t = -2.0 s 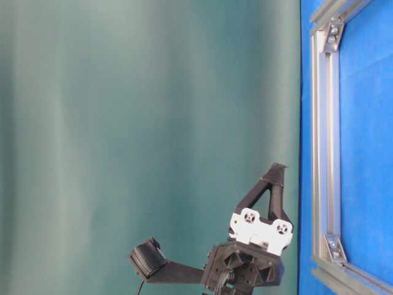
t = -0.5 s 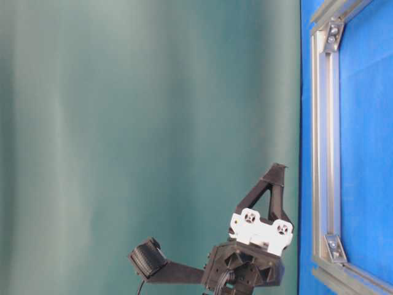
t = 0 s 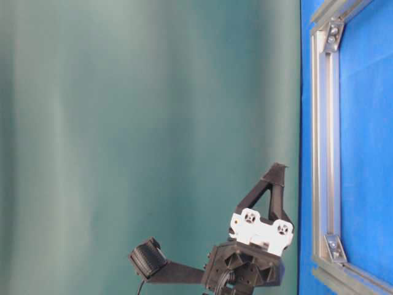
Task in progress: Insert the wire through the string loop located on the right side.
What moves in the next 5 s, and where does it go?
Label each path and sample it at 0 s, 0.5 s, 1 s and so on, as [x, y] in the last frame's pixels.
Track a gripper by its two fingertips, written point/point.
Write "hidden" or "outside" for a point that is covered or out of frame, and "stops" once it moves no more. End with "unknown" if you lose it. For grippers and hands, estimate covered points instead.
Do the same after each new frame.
left gripper: [281, 165]/[278, 164] outside outside [386, 150]/[382, 149] [365, 30]/[360, 28] outside outside outside outside outside outside

